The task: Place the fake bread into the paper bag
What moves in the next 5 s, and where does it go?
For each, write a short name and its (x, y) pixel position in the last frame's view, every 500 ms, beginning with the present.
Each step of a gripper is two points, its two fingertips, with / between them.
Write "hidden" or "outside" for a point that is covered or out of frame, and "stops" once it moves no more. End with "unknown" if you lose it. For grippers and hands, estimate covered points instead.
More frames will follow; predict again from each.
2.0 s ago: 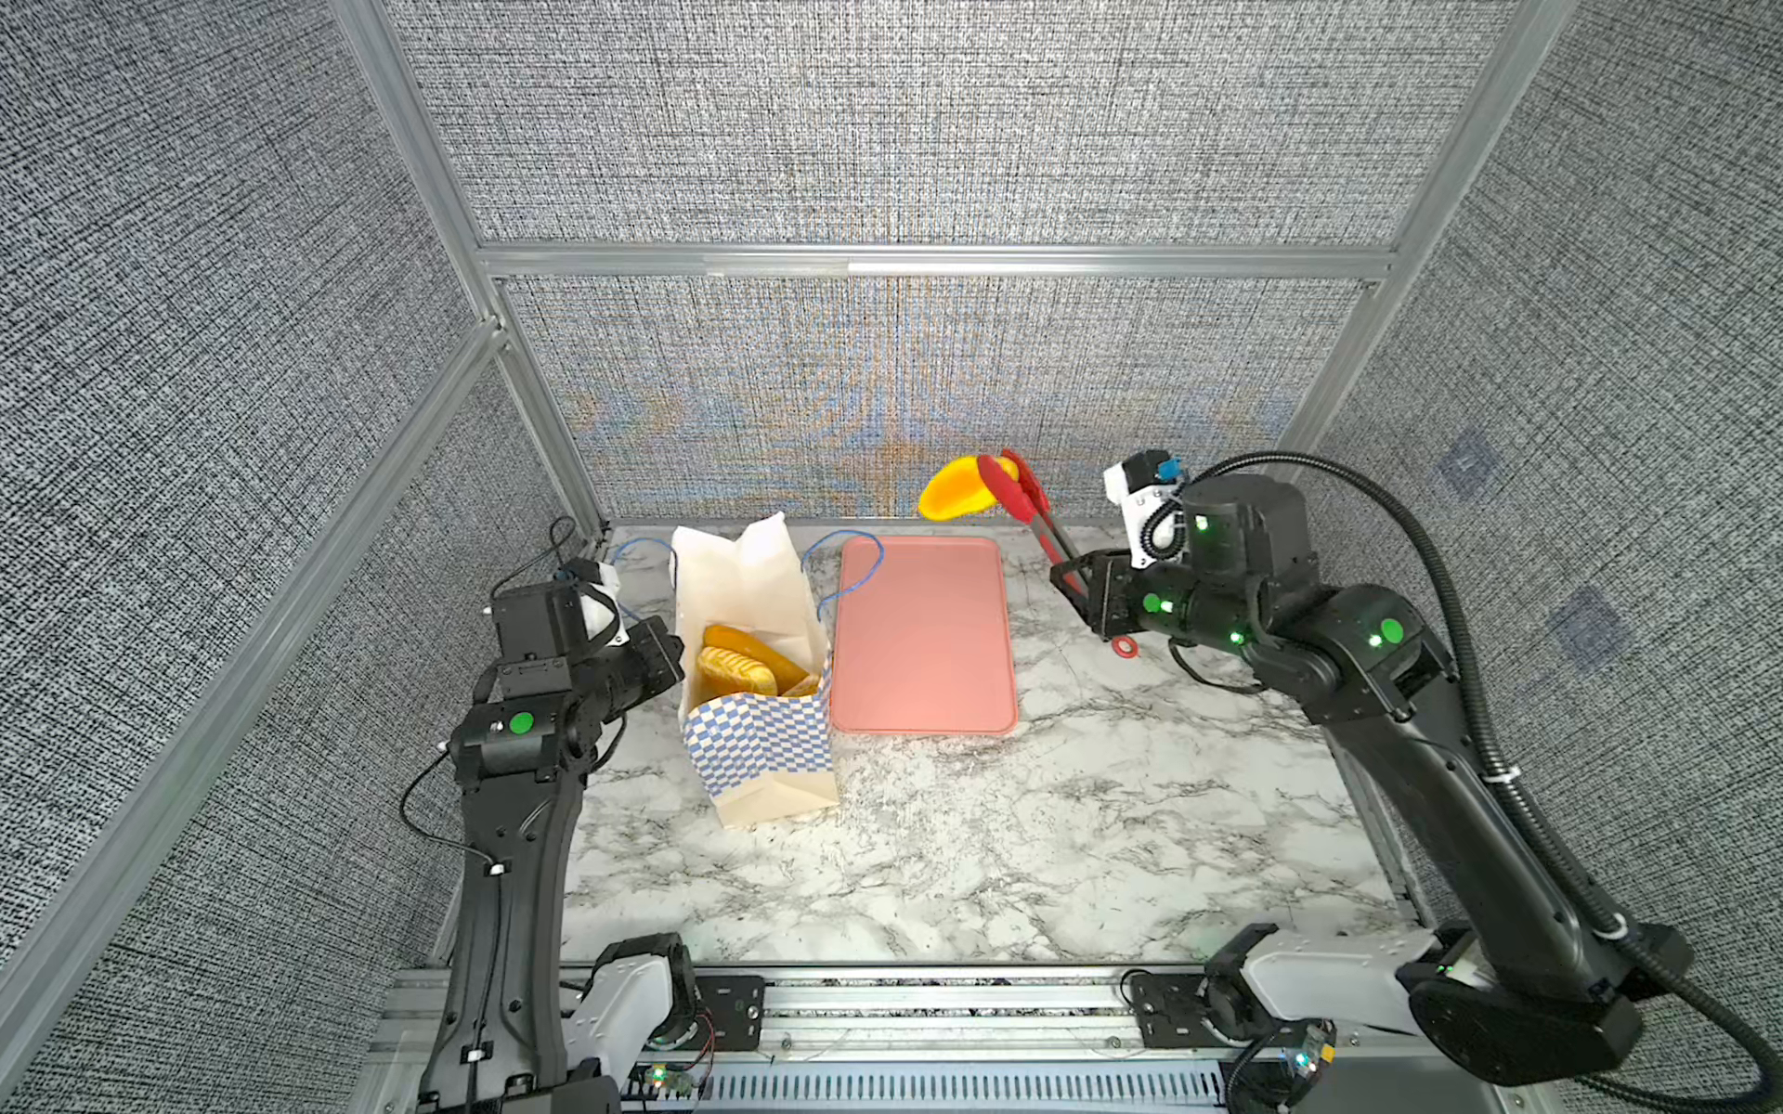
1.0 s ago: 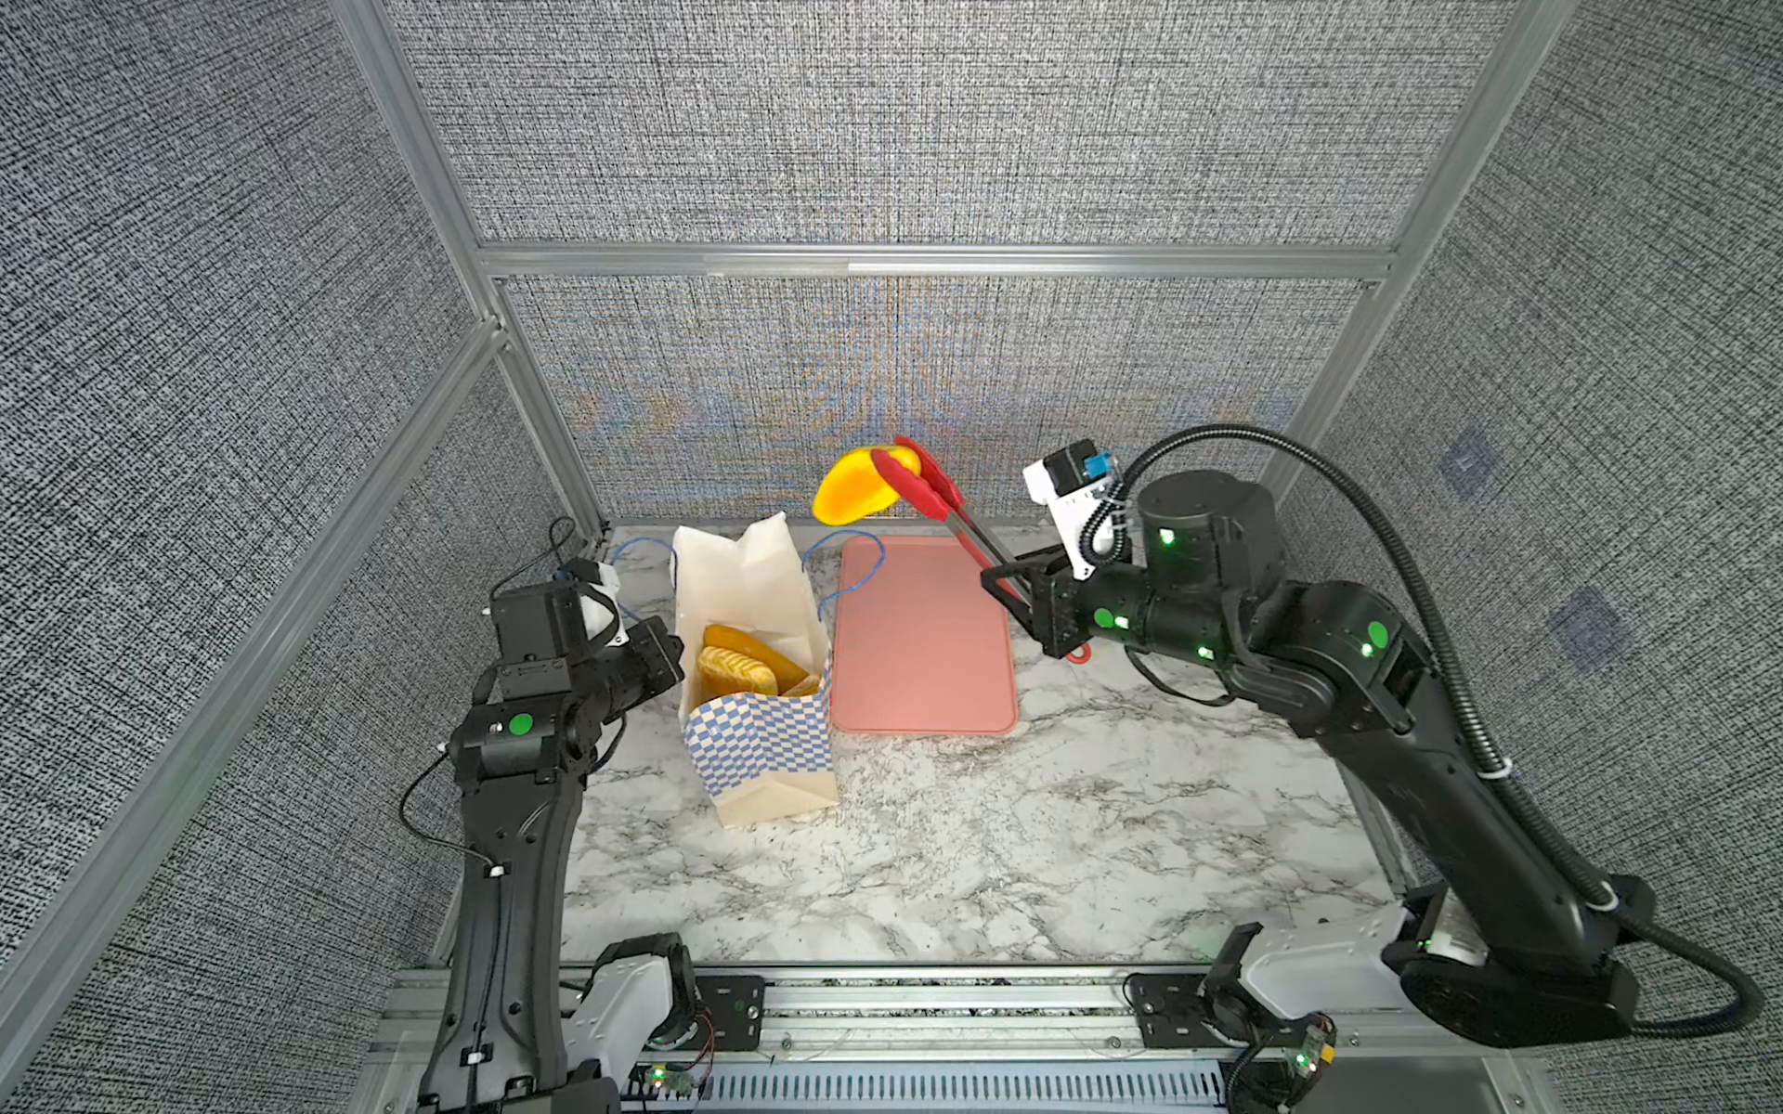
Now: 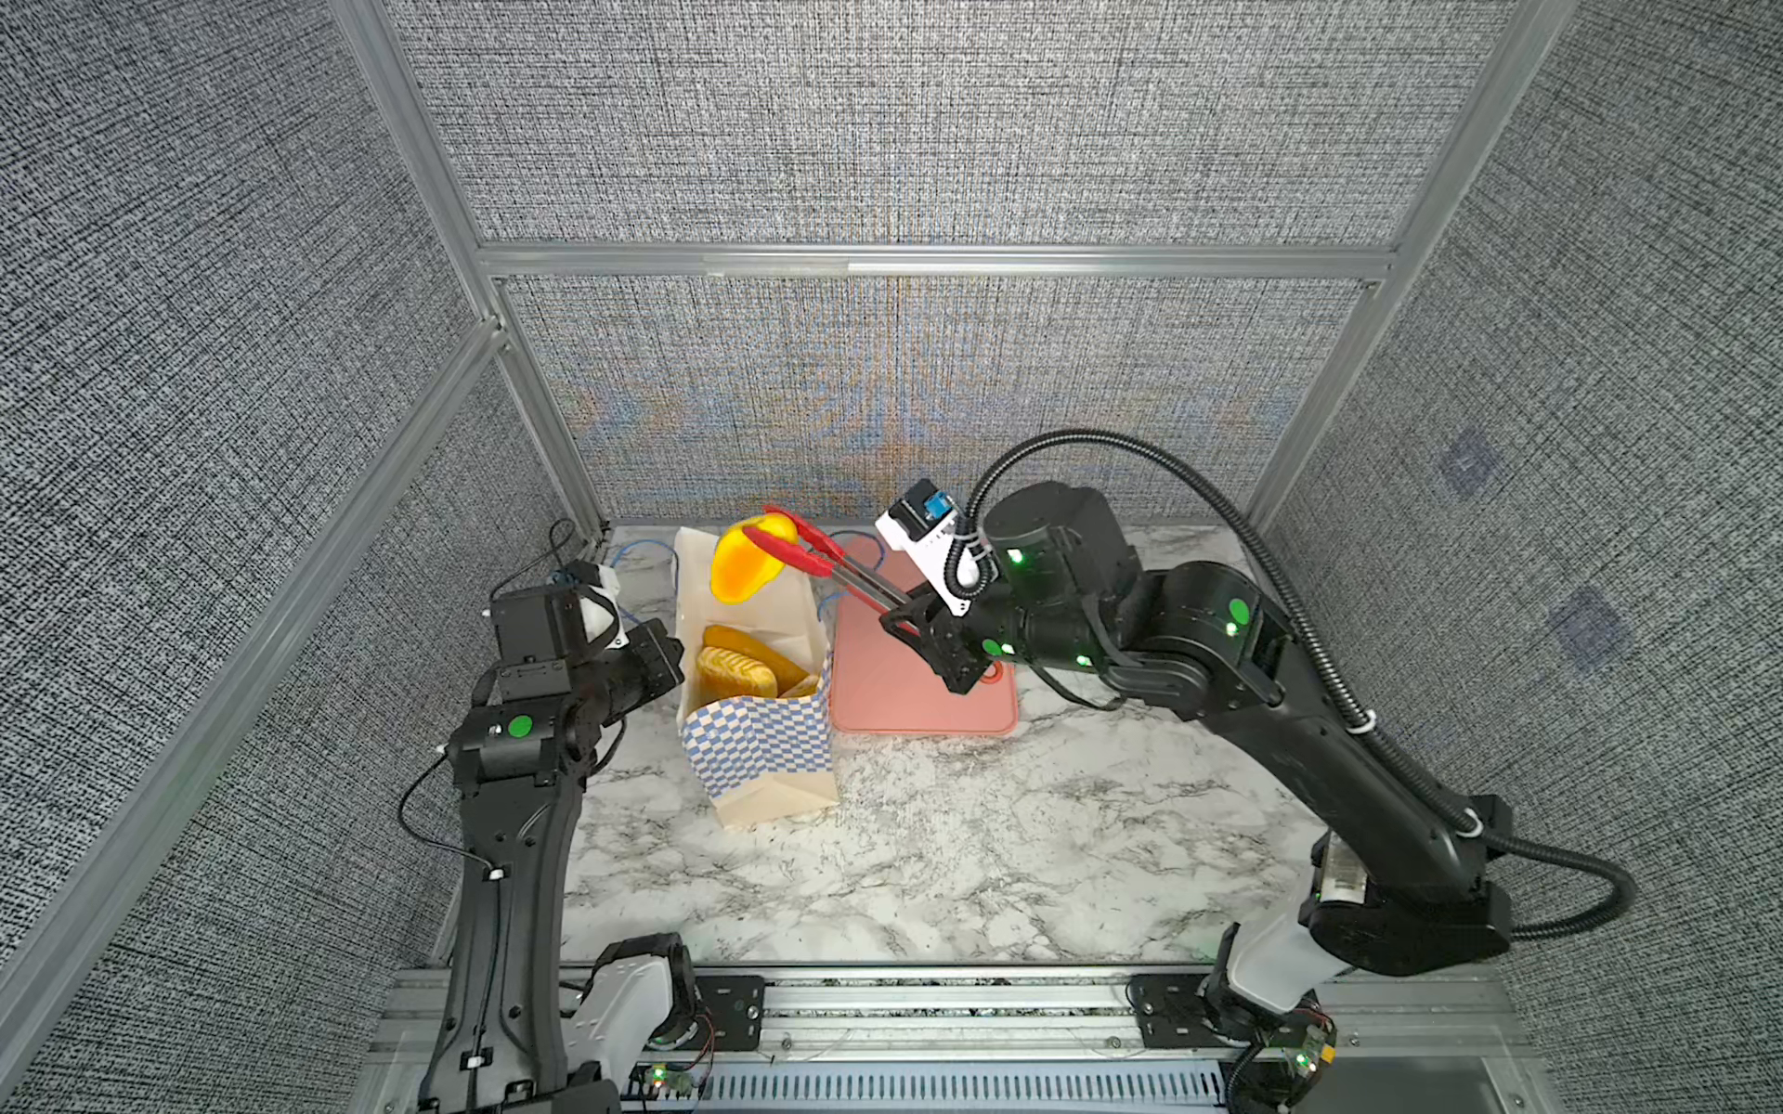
yellow oval fake bread: (749, 557) (744, 596) (744, 638) (741, 649) (738, 657) (736, 661) stops
red-tipped tongs: (864, 585) (846, 613) (830, 646) (825, 654) (819, 660) (823, 655) (833, 636) (862, 602) (928, 569) (1007, 560) (1050, 565)
robot's left gripper: (678, 647)/(679, 646) (678, 647)/(679, 646) (678, 647)/(679, 646) (678, 647)/(680, 646) (678, 647)/(680, 646) (678, 647)/(680, 646) (678, 647)/(680, 646) (677, 645)/(678, 644) (675, 641)/(677, 640) (637, 651)/(706, 617) (606, 654)/(684, 622)
robot's right gripper: (884, 620)/(902, 602) (864, 643)/(881, 624) (850, 672)/(866, 653) (840, 684)/(859, 660) (833, 690)/(853, 664) (830, 693)/(855, 659) (835, 673)/(862, 639) (864, 635)/(895, 604) (936, 600)/(972, 576) (1001, 591)/(1038, 573) (1034, 594)/(1072, 579)

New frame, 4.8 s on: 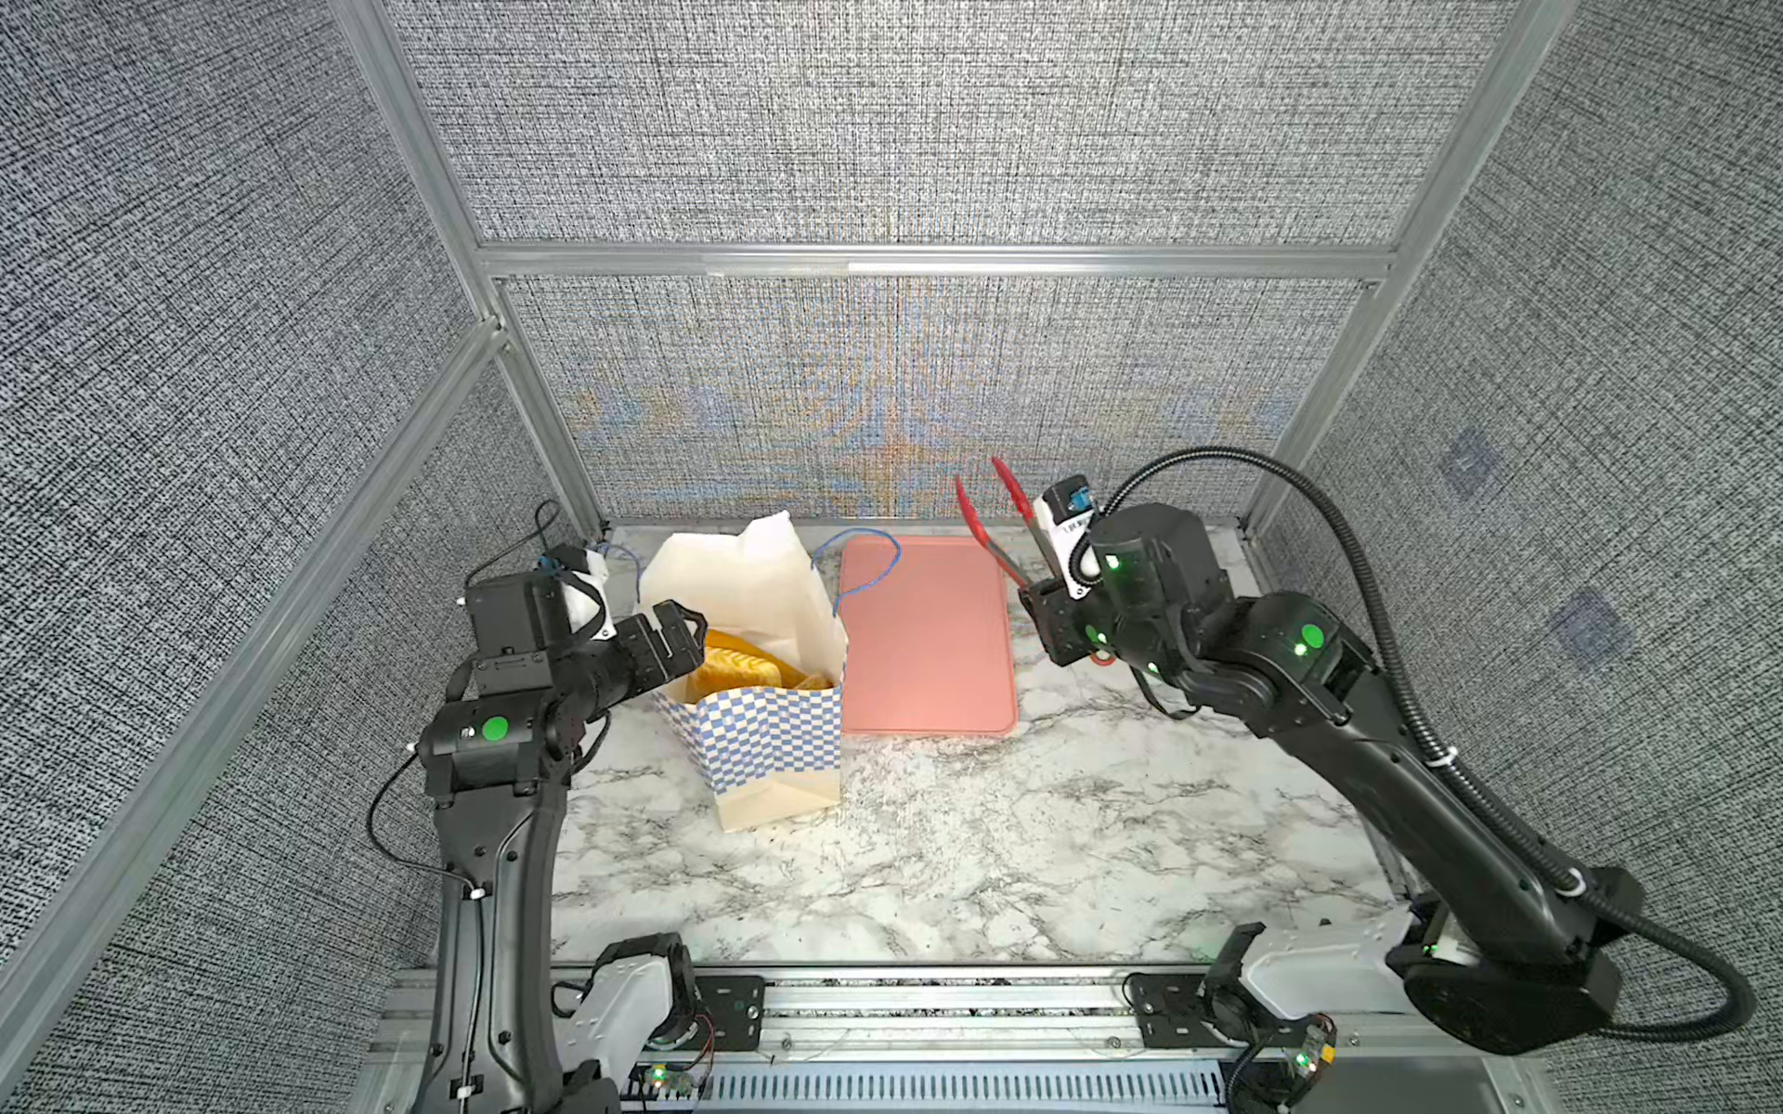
red-tipped tongs: (1036, 563) (1070, 568) (1123, 582) (1135, 618) (1143, 653) (1128, 687) (1121, 702) stops
robot's left gripper: (628, 653)/(700, 620) (578, 654)/(662, 620) (509, 580)/(599, 541) (498, 638)/(560, 584) (524, 705)/(574, 645) (529, 714)/(577, 657) (522, 718)/(574, 660) (546, 729)/(607, 681) (591, 707)/(659, 676) (608, 691)/(678, 669) (614, 686)/(685, 666)
robot's right gripper: (1022, 592)/(1060, 576) (1052, 597)/(1090, 583) (1101, 607)/(1140, 601) (1130, 632)/(1165, 634) (1120, 669)/(1151, 674) (1109, 704)/(1138, 707) (1097, 718)/(1148, 724) (1109, 695)/(1170, 703) (1141, 671)/(1213, 683) (1125, 700)/(1193, 700) (1117, 671)/(1187, 669)

